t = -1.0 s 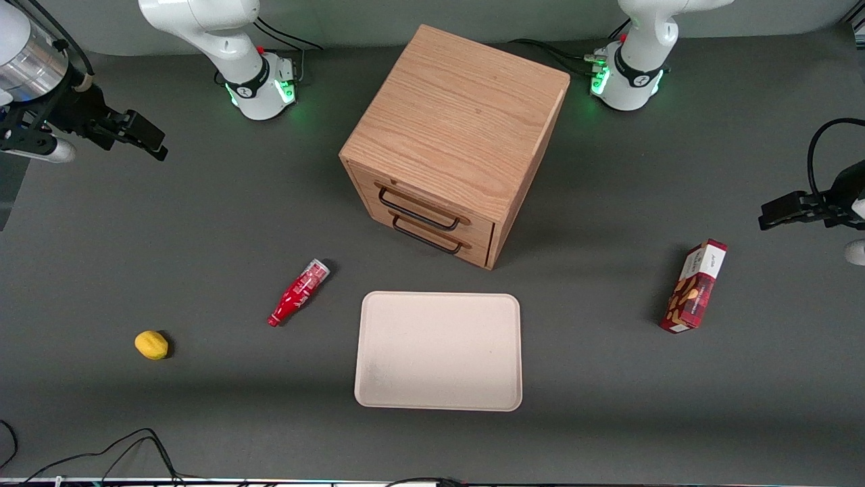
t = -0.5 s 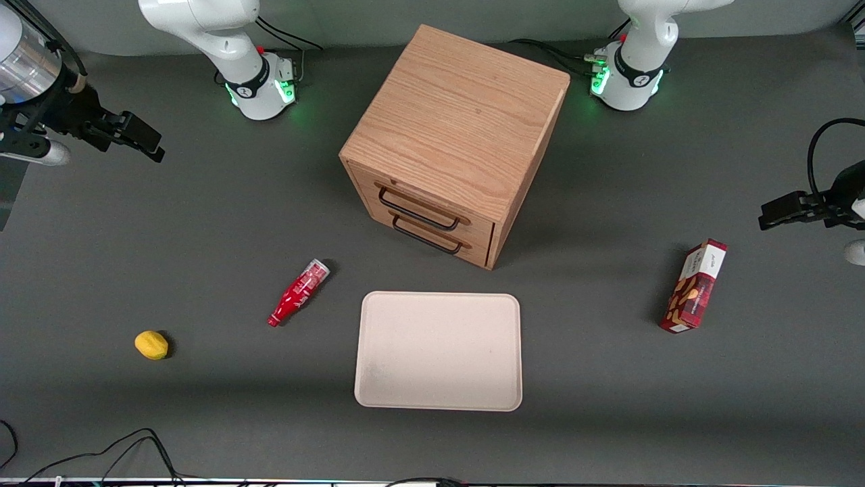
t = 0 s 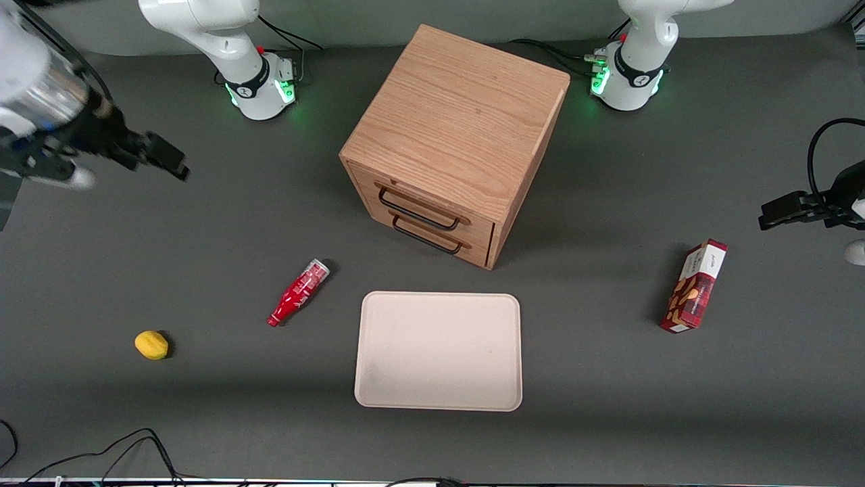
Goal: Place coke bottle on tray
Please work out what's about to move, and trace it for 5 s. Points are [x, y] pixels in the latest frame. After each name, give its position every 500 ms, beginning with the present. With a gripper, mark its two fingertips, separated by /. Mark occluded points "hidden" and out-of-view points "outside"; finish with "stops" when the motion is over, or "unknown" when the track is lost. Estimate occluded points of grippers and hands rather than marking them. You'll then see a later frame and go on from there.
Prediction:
red coke bottle: [300, 291] [300, 291] [300, 291] [301, 291] [287, 295] [253, 301] [344, 323] [383, 337] [384, 340] stops
gripper: [138, 165]/[184, 174] [255, 248]/[285, 273] [290, 277]/[314, 300] [299, 285]/[313, 298] [299, 289]/[315, 301] [247, 294]/[271, 302] [343, 320]/[365, 324] [380, 332]/[397, 337] [370, 335]/[397, 342] [364, 339]/[395, 347] [315, 323]/[356, 329]

